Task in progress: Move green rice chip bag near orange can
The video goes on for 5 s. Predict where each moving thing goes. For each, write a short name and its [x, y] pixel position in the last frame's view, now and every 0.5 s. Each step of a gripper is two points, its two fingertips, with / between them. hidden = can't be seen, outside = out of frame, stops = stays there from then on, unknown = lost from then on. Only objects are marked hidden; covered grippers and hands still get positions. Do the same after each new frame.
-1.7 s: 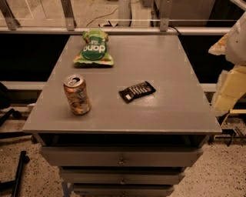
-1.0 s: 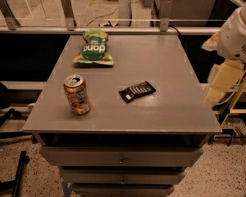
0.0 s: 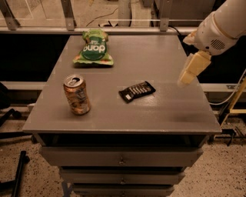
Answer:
robot gripper with yellow fingers: [180, 85]/[183, 41] [170, 76]/[172, 33] [153, 68]/[158, 29] [140, 64]/[146, 28] [131, 65]/[137, 28] [117, 67]/[125, 32] [106, 67]/[117, 36] [98, 65]/[111, 40] [93, 64]/[106, 40] [90, 64]/[102, 42] [88, 64]/[98, 47]

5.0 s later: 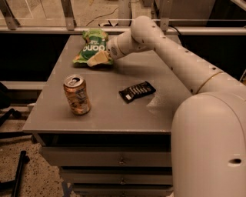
green rice chip bag: [94, 48] [93, 45] [91, 42] [82, 39] [79, 46] [80, 54] [81, 59] [84, 67] [84, 69] [83, 70] [82, 69]
robot gripper with yellow fingers: [88, 64]/[98, 47] [88, 60]/[95, 48] [87, 56]/[91, 49] [80, 54]/[84, 47] [78, 60]/[81, 53] [79, 68]/[82, 61] [82, 73]/[85, 65] [85, 79]/[87, 72] [85, 81]/[88, 74] [85, 82]/[87, 75] [84, 82]/[85, 73]

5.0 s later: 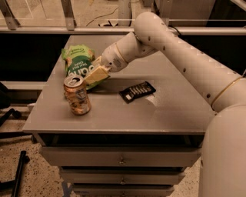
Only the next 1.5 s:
robot gripper with yellow fingers: [84, 82]/[85, 73] [87, 90]/[86, 66] [90, 92]/[92, 61] [93, 92]/[98, 60]

